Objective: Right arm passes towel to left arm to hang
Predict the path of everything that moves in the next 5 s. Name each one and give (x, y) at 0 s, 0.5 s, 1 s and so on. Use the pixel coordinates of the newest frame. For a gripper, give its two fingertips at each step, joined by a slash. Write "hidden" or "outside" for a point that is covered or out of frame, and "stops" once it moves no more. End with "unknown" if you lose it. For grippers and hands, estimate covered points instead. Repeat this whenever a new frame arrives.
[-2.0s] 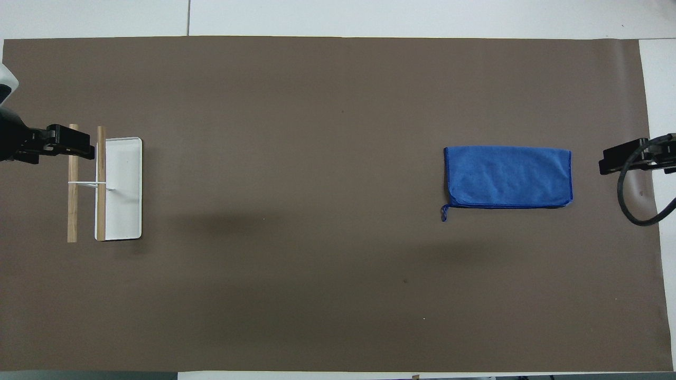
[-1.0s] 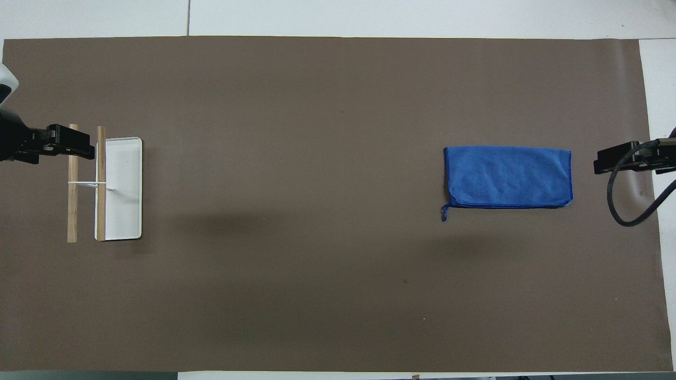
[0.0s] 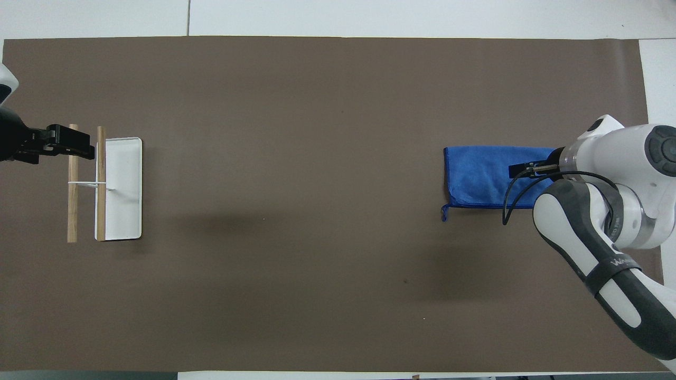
blue towel: (508, 177) (508, 177) (508, 177) (507, 178) (504, 178) (484, 158) (454, 126) (377, 108) (309, 109) (274, 111) (244, 122)
robot's left gripper: (91, 154)/(39, 159) (91, 154)/(39, 159) (91, 154)/(39, 159) (91, 154)/(39, 159) (91, 154)/(39, 159) (91, 154)/(39, 159) (91, 154)/(39, 159) (91, 154)/(39, 159) (94, 154)/(42, 159) (128, 130)/(83, 153) (200, 97)/(188, 146)
robot's right gripper: (551, 169)/(512, 172) (541, 186)/(504, 189) (546, 191)/(510, 193) (543, 190)/(518, 190) (528, 188)/(526, 188) (528, 165)/(525, 164) (478, 134)/(475, 132) (390, 100)/(388, 97) (320, 96)/(320, 92) (285, 100)/(285, 96) (258, 111)/(258, 106)

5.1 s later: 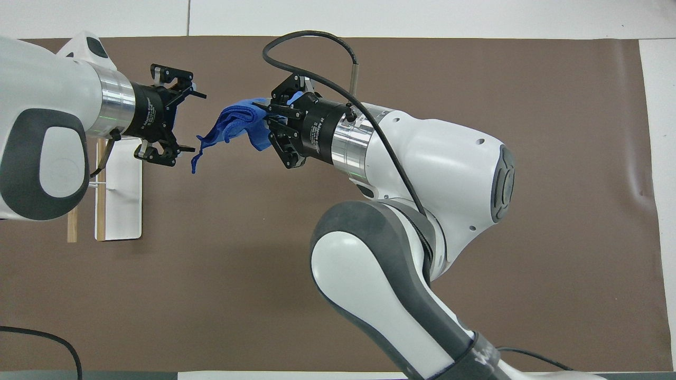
blue towel: (241, 123) (246, 121) (246, 120) (247, 119) (244, 119) (219, 140) (191, 163) (169, 173) (125, 160) (91, 151) (75, 145)
robot's left gripper: (202, 96)/(193, 145) (213, 110)/(215, 158) (228, 110)/(235, 153) (238, 125)/(240, 134) (234, 121)/(234, 122) (217, 121)/(217, 122) (172, 139)/(172, 141) (142, 153)/(142, 154) (82, 120)/(81, 121) (57, 128)/(56, 129) (39, 114)/(37, 114)
robot's right gripper: (257, 111)/(257, 107) (260, 108)/(260, 104) (260, 108)/(261, 104) (261, 108)/(261, 104) (262, 105)/(263, 101) (302, 109)/(297, 64) (412, 103)/(382, 68) (514, 116)/(469, 106) (644, 157)/(590, 150) outside/(637, 160) (670, 157)/(607, 158)

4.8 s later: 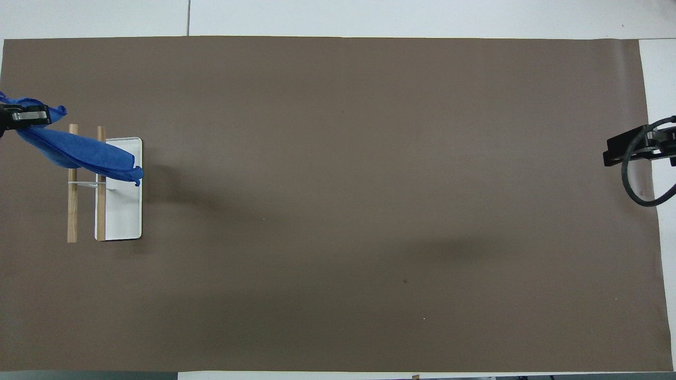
blue towel: (76, 148) (72, 140) (89, 132) (105, 129) (88, 140) (87, 154) (86, 166) (88, 169) (100, 175) stops
robot's left gripper: (43, 116)/(41, 116) (39, 104)/(38, 104) (69, 102)/(68, 102) (76, 100)/(75, 98) (59, 114)/(58, 113) (41, 145)/(40, 144) (42, 166)/(41, 165) (38, 171)/(37, 170) (46, 181)/(22, 158) (62, 176)/(15, 156) (89, 152)/(40, 147)

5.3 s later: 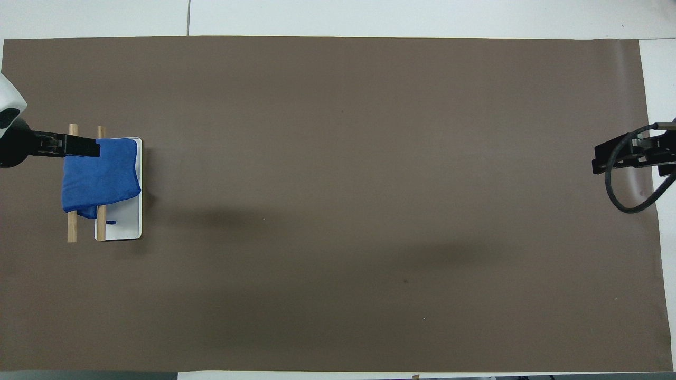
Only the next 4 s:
robot's left gripper: (97, 150)/(47, 149) (99, 155)/(46, 159) (84, 153)/(28, 158) (84, 151)/(28, 155) (88, 154)/(33, 158) stops

